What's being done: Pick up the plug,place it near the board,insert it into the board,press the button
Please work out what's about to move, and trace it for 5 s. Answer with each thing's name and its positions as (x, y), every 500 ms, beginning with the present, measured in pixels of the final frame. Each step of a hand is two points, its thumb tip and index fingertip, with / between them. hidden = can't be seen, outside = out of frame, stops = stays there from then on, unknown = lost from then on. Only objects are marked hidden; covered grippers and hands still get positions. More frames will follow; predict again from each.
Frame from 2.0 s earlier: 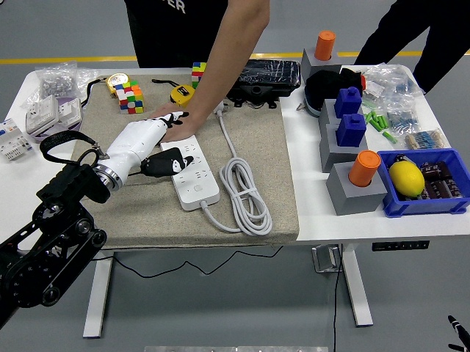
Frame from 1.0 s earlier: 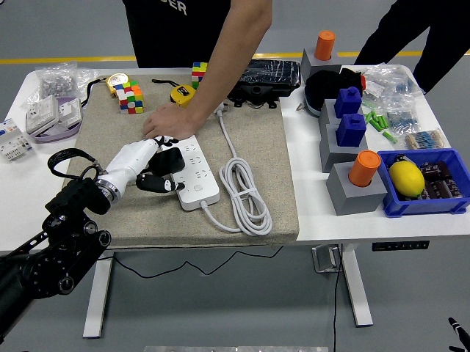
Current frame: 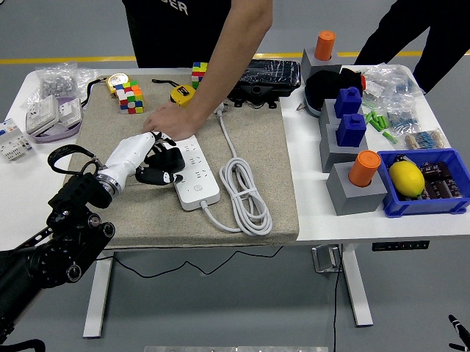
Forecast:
left robot hand: (181, 178)/(175, 144) (181, 174)/(173, 147) (180, 175)/(172, 150) (180, 172)/(172, 148) (181, 167)/(173, 144) (182, 164)/(174, 143) (181, 166)/(173, 146) (182, 169)/(174, 147) (186, 169)/(177, 137) (187, 172)/(177, 129) (183, 175)/(172, 144)
human hand on the left: outside outside outside outside outside outside outside outside outside (108, 70)/(107, 76) (128, 91)/(126, 98)

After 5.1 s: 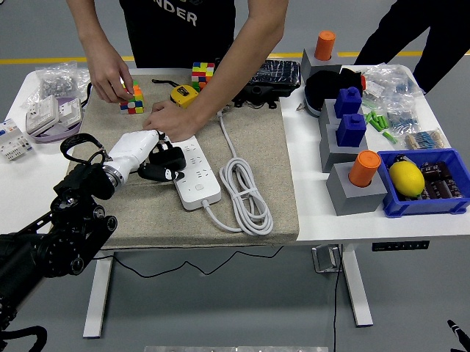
black power adapter plug: (167, 161) (167, 161) (167, 162) (168, 163) (169, 162) (170, 156) (158, 147) (133, 139) (121, 169) (129, 166) (129, 164)
left robot hand: (183, 175)/(171, 147) (182, 175)/(170, 149) (181, 175)/(170, 150) (181, 175)/(170, 152) (182, 174)/(171, 150) (184, 163)/(173, 142) (172, 151)/(158, 132) (145, 144)/(127, 124) (135, 174)/(118, 154) (144, 172)/(128, 151) (144, 167)/(131, 143)
human hand on the right: (156, 106)/(145, 128) (156, 106)/(145, 128) (156, 107)/(145, 128) (155, 108)/(145, 128) (155, 107)/(146, 127) (154, 107)/(146, 126) (154, 106)/(146, 126) (156, 105)/(147, 127) (157, 103)/(148, 128) (148, 115)/(147, 132) (133, 80)/(137, 89)
human hand on the left: (132, 92)/(129, 98) (102, 33)/(98, 36) outside outside outside outside outside outside outside outside outside

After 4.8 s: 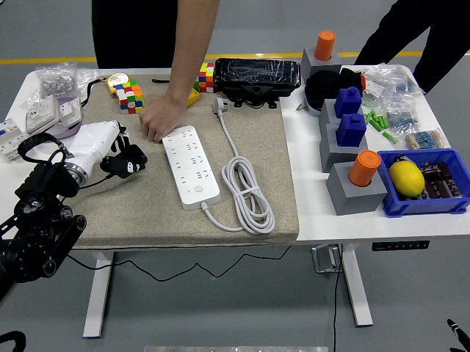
left robot hand: (144, 167)/(128, 146) (144, 168)/(135, 139) (161, 133)/(136, 94) (111, 123)/(108, 104) (70, 118)/(84, 116) (74, 121)/(86, 116) (87, 119)/(90, 113) (98, 118)/(93, 109) (101, 119)/(93, 108) (102, 120)/(96, 109) (93, 115)/(93, 107)
right robot hand: (449, 320)/(449, 351) (449, 321)/(449, 351) (448, 325)/(449, 351) (434, 329)/(435, 351) (422, 334)/(424, 351) (421, 332)/(423, 351) (420, 325)/(421, 350) (421, 318)/(421, 347) stops
human hand on the right: (142, 117)/(145, 134) (118, 24)/(126, 21) outside outside outside outside outside outside outside outside outside

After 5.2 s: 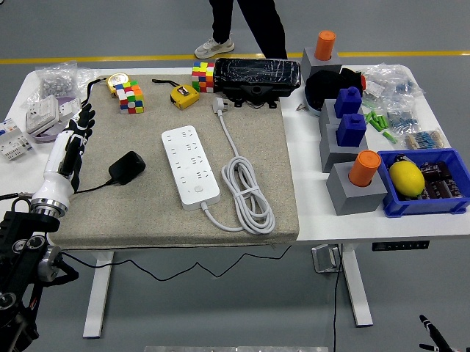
left robot hand: (86, 111)/(90, 105) (87, 115)/(95, 109) (86, 116)/(95, 110) (89, 115)/(98, 109) (91, 117)/(101, 111) (91, 116)/(100, 110) (92, 116)/(101, 109) stops

